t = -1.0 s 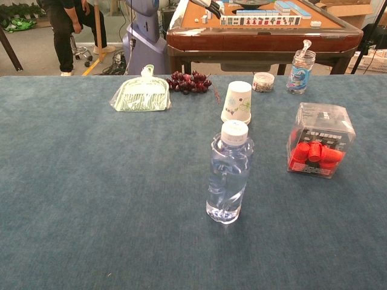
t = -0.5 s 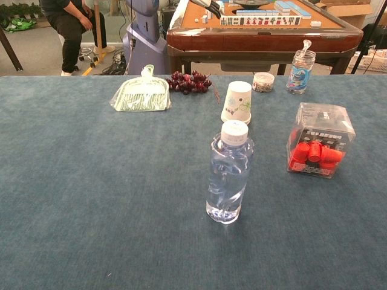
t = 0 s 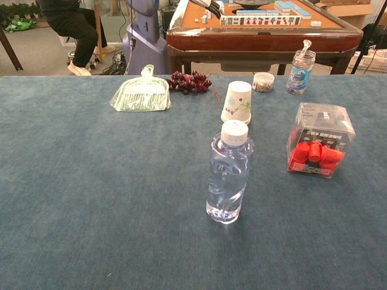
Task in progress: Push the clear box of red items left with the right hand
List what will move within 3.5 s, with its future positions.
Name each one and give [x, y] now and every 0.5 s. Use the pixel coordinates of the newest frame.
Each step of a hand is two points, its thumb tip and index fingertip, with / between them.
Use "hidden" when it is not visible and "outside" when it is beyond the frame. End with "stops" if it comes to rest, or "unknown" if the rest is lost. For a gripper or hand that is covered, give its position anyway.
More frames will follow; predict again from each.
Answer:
clear box of red items: [320, 140] [320, 140] [313, 138] [288, 138] [258, 137] [239, 136] stops
right robot hand: outside [371, 128]/[338, 63] [343, 129]/[304, 71] [314, 130]/[280, 76] [284, 132]/[253, 81] [265, 136]/[236, 81] [290, 140]/[258, 75] [386, 128]/[356, 62]

